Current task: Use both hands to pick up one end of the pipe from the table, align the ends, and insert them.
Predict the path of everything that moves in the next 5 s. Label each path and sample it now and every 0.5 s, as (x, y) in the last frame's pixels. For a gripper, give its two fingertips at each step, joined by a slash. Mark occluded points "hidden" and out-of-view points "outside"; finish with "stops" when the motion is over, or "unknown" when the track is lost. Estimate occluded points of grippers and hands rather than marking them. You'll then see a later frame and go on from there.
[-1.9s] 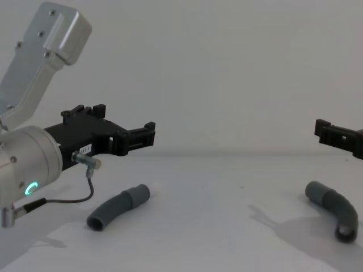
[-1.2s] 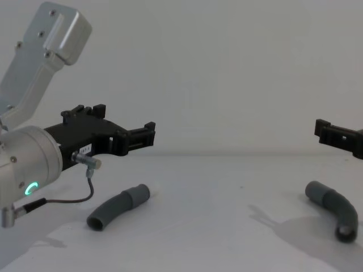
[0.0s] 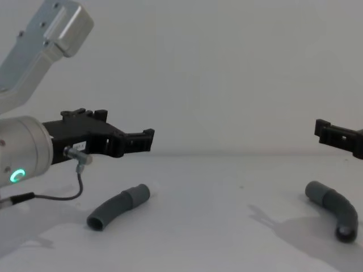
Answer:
robot's left gripper: (106, 115)/(150, 136) (105, 132)/(146, 154) (100, 148)/(138, 168) (97, 163)/(133, 184) (97, 175)/(132, 195) (101, 183)/(134, 203) (108, 185)/(141, 204) (116, 193)/(149, 210) (123, 199)/(153, 213) (127, 201)/(154, 215) (129, 203)/(153, 215)

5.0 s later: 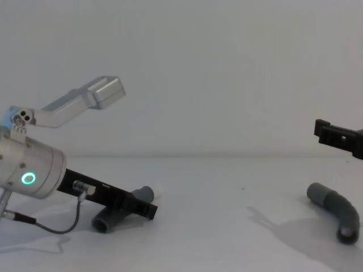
robot's right gripper: (318, 123)/outside (315, 137)/outside (319, 166)/outside (325, 173)/outside (321, 179)/outside (322, 190)/outside (318, 201)/outside (314, 206)/(361, 195) (311, 210)/(358, 198) (313, 210)/(351, 201) (325, 207)/(339, 204)

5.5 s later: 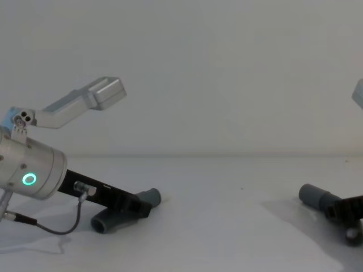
gray hose with white connector: (130, 208) (133, 205) (134, 165) (139, 152) (142, 151) (150, 156) (164, 163) (179, 168) (188, 174) (190, 176) (189, 177)
gray corrugated hose: (336, 209) (333, 197) (332, 154) (327, 132) (319, 128) (314, 145) (315, 168) (315, 181) (315, 185) stops
robot's left gripper: (134, 207)/(146, 212) (137, 201)/(149, 207) (138, 163)/(150, 170) (146, 145)/(155, 155) (152, 148)/(159, 159) (161, 153)/(165, 165) (176, 161)/(180, 173) (192, 167)/(195, 180) (200, 172)/(203, 186) (202, 174)/(205, 188) (206, 169)/(209, 182)
robot's right gripper: (326, 207)/(338, 204) (323, 196)/(335, 193) (322, 153)/(334, 149) (317, 128)/(327, 123) (308, 126)/(315, 119) (301, 144)/(306, 134) (305, 175)/(308, 162) (307, 188)/(308, 175) (307, 193)/(308, 180) (306, 193)/(307, 180) (304, 188)/(306, 176)

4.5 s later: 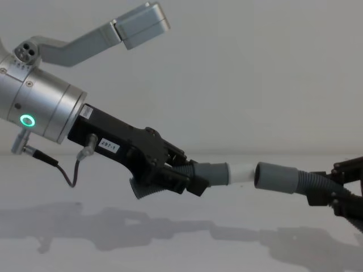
gray hose with white connector: (190, 176) (189, 177) (188, 178) (187, 179) (182, 181) (182, 182) (185, 183) (186, 184) (186, 184) (183, 186) (170, 199)
gray corrugated hose: (315, 185) (316, 186) (316, 187) (317, 188) (317, 193) (313, 199) (311, 199) (308, 199) (305, 199) (300, 199) (296, 199)
robot's left gripper: (202, 174)/(205, 188) (206, 169)/(209, 182) (208, 169)/(211, 182) (200, 177)/(203, 190) (194, 180)/(197, 193) (194, 181)/(197, 194) (197, 182)/(200, 195) (198, 183)/(200, 196) (198, 184)/(200, 196) (195, 186)/(197, 198) (182, 198)/(183, 211)
robot's right gripper: (306, 193)/(307, 180) (304, 188)/(306, 176) (303, 188)/(305, 176) (304, 189)/(306, 177) (305, 195)/(306, 182) (301, 201)/(303, 188) (298, 202)/(301, 189) (296, 203)/(297, 189) (293, 202)/(294, 189) (288, 203)/(290, 189) (284, 203)/(286, 190)

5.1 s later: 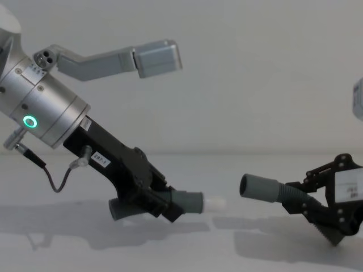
gray hose with white connector: (167, 202) (156, 207) (157, 206) (158, 205) (160, 203) (164, 200) (170, 198) (176, 197) (180, 200) (181, 196) (183, 190)
gray corrugated hose: (295, 199) (295, 200) (294, 201) (293, 202) (291, 204) (291, 206) (290, 210) (289, 215) (289, 212) (291, 209) (292, 208)
robot's left gripper: (178, 201)/(179, 214) (165, 207)/(166, 221) (165, 205)/(166, 219) (167, 204)/(168, 218) (169, 202)/(170, 216) (172, 197)/(174, 211) (179, 197)/(182, 211) (185, 196)/(187, 210) (188, 199)/(191, 213) (188, 195)/(191, 209) (192, 186)/(194, 200)
robot's right gripper: (284, 203)/(285, 190) (284, 205)/(285, 192) (283, 208)/(285, 194) (281, 208)/(283, 194) (279, 210)/(281, 196) (279, 213)/(280, 199) (277, 216)/(279, 202) (277, 222)/(279, 208) (277, 219)/(280, 206) (279, 215)/(281, 202) (280, 214)/(283, 202)

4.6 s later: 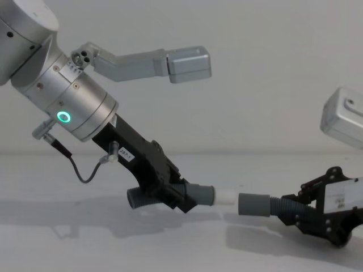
gray hose with white connector: (181, 194) (184, 189) (186, 186) (184, 185) (179, 181) (181, 180) (183, 180) (185, 180) (188, 177) (192, 175) (193, 176)
gray corrugated hose: (291, 209) (292, 208) (293, 207) (294, 206) (296, 202) (295, 199) (293, 194) (291, 190) (289, 188) (289, 186) (289, 184)
robot's left gripper: (189, 193)/(191, 206) (193, 186)/(195, 199) (194, 185)/(196, 199) (192, 183)/(194, 197) (187, 179)/(190, 192) (189, 178)/(191, 192) (191, 178)/(193, 192) (193, 178)/(195, 192) (196, 176)/(198, 190) (201, 174)/(204, 188) (202, 175)/(204, 189)
robot's right gripper: (280, 215)/(282, 202) (281, 215)/(283, 202) (282, 214)/(284, 201) (284, 212)/(286, 200) (284, 208)/(287, 196) (283, 205)/(286, 193) (281, 200)/(284, 188) (280, 195)/(282, 183) (278, 195)/(281, 183) (277, 192)/(280, 180) (277, 189)/(280, 178)

